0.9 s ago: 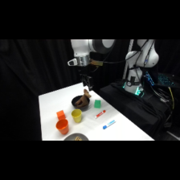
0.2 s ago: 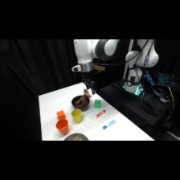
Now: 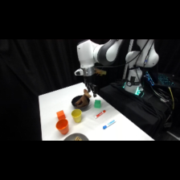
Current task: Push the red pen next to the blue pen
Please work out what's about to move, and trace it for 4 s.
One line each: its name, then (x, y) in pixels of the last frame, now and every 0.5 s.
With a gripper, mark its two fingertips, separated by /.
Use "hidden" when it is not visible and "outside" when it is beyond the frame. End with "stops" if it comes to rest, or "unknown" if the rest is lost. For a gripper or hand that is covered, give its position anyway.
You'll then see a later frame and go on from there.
red pen: (100, 114) (100, 114) (100, 114) (100, 114) (100, 114) (103, 117) (107, 121) (112, 125) (112, 125)
blue pen: (109, 125) (109, 125) (109, 125) (109, 125) (109, 125) (110, 125) (111, 126) (113, 128) (114, 129)
black robot gripper: (89, 92)/(95, 97) (91, 100)/(97, 106) (92, 105)/(98, 111) (92, 106)/(98, 112) (92, 107)/(98, 113) (95, 109)/(102, 116) (99, 113)/(107, 120) (102, 116)/(112, 125) (99, 114)/(108, 123)

